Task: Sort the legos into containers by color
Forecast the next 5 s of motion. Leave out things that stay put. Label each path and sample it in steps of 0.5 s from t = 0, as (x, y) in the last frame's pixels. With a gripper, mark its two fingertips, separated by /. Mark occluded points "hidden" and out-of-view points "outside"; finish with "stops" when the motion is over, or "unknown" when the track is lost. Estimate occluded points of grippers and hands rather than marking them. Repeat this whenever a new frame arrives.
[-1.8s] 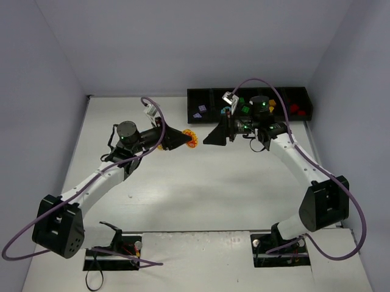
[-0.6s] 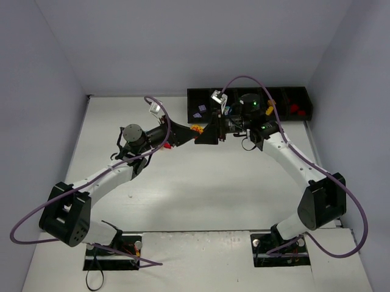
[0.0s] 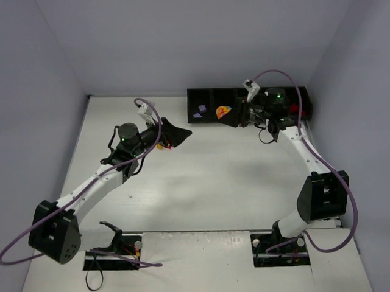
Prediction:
round orange-yellow patterned lego: (224, 113) (260, 111) (274, 109) (275, 108) (275, 108) hidden (275, 108) stops
robot's left gripper: (181, 130)/(191, 132) (150, 146)/(168, 146) (145, 154)/(164, 154) (143, 159)/(161, 159) (144, 151)/(161, 150) (149, 145)/(163, 146) (138, 146)/(154, 144) (122, 162)/(139, 158) (118, 166)/(136, 161) (121, 166)/(139, 162) (128, 164)/(145, 160)
robot's right gripper: (219, 121)/(222, 120) (264, 101)/(270, 102) (274, 100)/(279, 101) (269, 98)/(281, 100) (264, 94)/(276, 97) (242, 129)/(252, 131) (194, 149)/(200, 146) (171, 151)/(177, 146) (164, 147)/(168, 144) (185, 147)/(186, 146) (283, 99)/(284, 99)

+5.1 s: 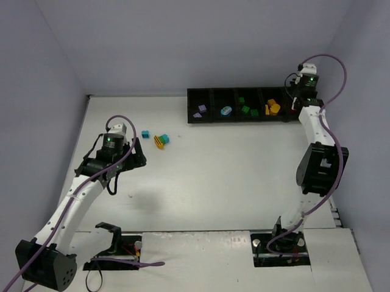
small teal square lego: (145, 134) (145, 134) (145, 134) hidden (145, 134) (145, 134) (145, 134) (147, 135) hidden (179, 127) (182, 127)
robot's left gripper: (129, 163)/(145, 159) (129, 162)/(145, 157) (129, 164)/(145, 159) (133, 148)/(147, 144) (139, 130)/(152, 126) (140, 127)/(152, 125) (143, 134)/(152, 132) (147, 136)/(151, 136) (163, 117)/(166, 117) (172, 127)/(174, 129) (183, 125)/(185, 129)
robot's right gripper: (291, 97)/(292, 97) (294, 102)/(296, 102) (286, 95)/(298, 97) (237, 83)/(247, 83) (219, 119)/(227, 120) (210, 121)/(218, 122) (208, 128)/(217, 129) (206, 131)/(215, 132) (197, 125)/(205, 124) (189, 120)/(195, 121) (181, 126)/(187, 128)

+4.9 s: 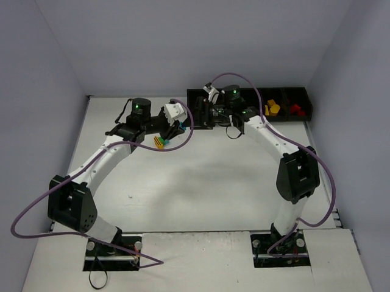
small teal square lego: (182, 127) (183, 130) hidden hidden (219, 107) (218, 105) (218, 102) (218, 102) hidden hidden hidden
teal lego brick: (165, 139) (165, 139) (165, 139) (165, 139) (165, 139) (165, 139) (165, 140) (167, 141) (170, 138) (177, 134) (182, 132)
green lego brick: (161, 140) (161, 140) (161, 140) hidden (161, 140) (161, 140) (161, 140) hidden hidden (173, 134) (178, 132)
yellow lego with black stripes: (158, 142) (158, 142) (158, 142) hidden hidden hidden (158, 142) (159, 142) (163, 140) (170, 137) (175, 136)
robot's left gripper: (182, 125)/(184, 129) (184, 127)/(186, 131) (183, 125)/(187, 134) (163, 134)/(178, 145) (153, 137)/(170, 144) (149, 134)/(164, 142) (155, 133)/(165, 142) (158, 139)/(165, 145) (163, 142)/(168, 145) (170, 132)/(175, 135) (175, 133)/(180, 136)
robot's right gripper: (182, 126)/(188, 128) (177, 128)/(184, 130) (178, 130)/(181, 130) (216, 106)/(220, 107) (219, 102)/(227, 102) (218, 98)/(228, 98) (216, 115)/(225, 115) (213, 116)/(222, 117) (193, 126)/(200, 126) (181, 131)/(189, 133) (179, 132)/(186, 135)

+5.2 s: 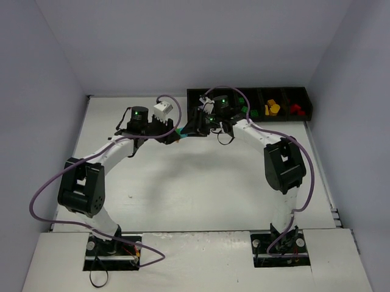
teal lego brick: (183, 133) (183, 133) (185, 133) (209, 117) (219, 99) (222, 110) (220, 107) hidden (220, 107) stops
green lego brick: (179, 133) (179, 133) (181, 133) (179, 134) (179, 134) (182, 135) (184, 135) (186, 134) (186, 134) (188, 132) (192, 129)
yellow lego with black stripes: (175, 136) (175, 136) (178, 136) (176, 137) (176, 137) (179, 137) (181, 137) (182, 136) (183, 135) (185, 132) (188, 130)
robot's left gripper: (175, 133)/(180, 136) (175, 134)/(180, 137) (177, 134)/(181, 137) (174, 135)/(179, 137) (174, 136)/(179, 138) (177, 136)/(182, 139) (179, 135)/(184, 138) (180, 134)/(185, 137) (180, 133)/(185, 136) (181, 131)/(186, 135) (176, 129)/(188, 134)
robot's right gripper: (181, 133)/(185, 134) (181, 133)/(184, 134) (184, 133)/(187, 134) (206, 120)/(209, 121) (217, 98)/(222, 99) (217, 103)/(225, 104) (208, 104)/(218, 106) (181, 128)/(189, 130) (183, 130)/(188, 131) (183, 131)/(186, 132) (188, 129)/(190, 130)

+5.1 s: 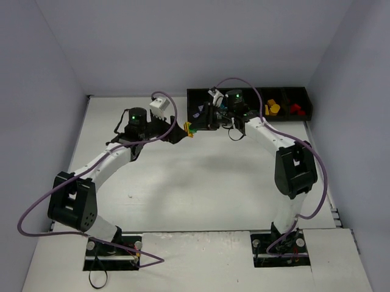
green lego brick: (193, 129) (196, 123) (194, 124) (195, 124) (193, 125) (193, 125) (194, 125) (214, 114) (237, 103) hidden hidden
robot's left gripper: (175, 127)/(186, 133) (182, 129)/(187, 133) (187, 124)/(188, 127) (188, 124)/(189, 126) (190, 123)/(191, 125) (189, 122)/(190, 124) (189, 123)/(190, 123) (187, 126)/(187, 127) (185, 128)/(185, 128) (181, 131)/(183, 132) (181, 133)/(183, 134)
robot's right gripper: (190, 128)/(193, 128) (195, 122)/(197, 122) (192, 124)/(193, 124) (193, 124)/(194, 123) (191, 125)/(192, 124) (192, 125)/(193, 124) (193, 125)/(193, 124) (206, 117)/(207, 116) (231, 101)/(235, 102) (246, 102)/(251, 102) (234, 103)/(244, 103)

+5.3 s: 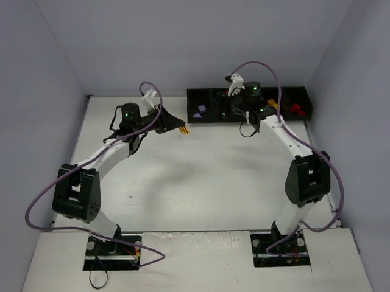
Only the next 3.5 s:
yellow lego with black stripes: (183, 128) (184, 120) (185, 122) (187, 123) (217, 116) (252, 111) (272, 108) (273, 103)
robot's left gripper: (182, 124)/(184, 123) (182, 116)/(184, 114) (185, 119)/(187, 117) (183, 121)/(188, 116) (159, 131)/(173, 126) (141, 146)/(157, 144) (133, 149)/(150, 146) (108, 148)/(130, 143)
robot's right gripper: (209, 112)/(217, 110) (192, 122)/(201, 115) (184, 125)/(190, 119) (184, 123)/(186, 121) (233, 105)/(236, 105) (265, 95)/(268, 95) (262, 94)/(276, 95) (270, 72)/(291, 76)

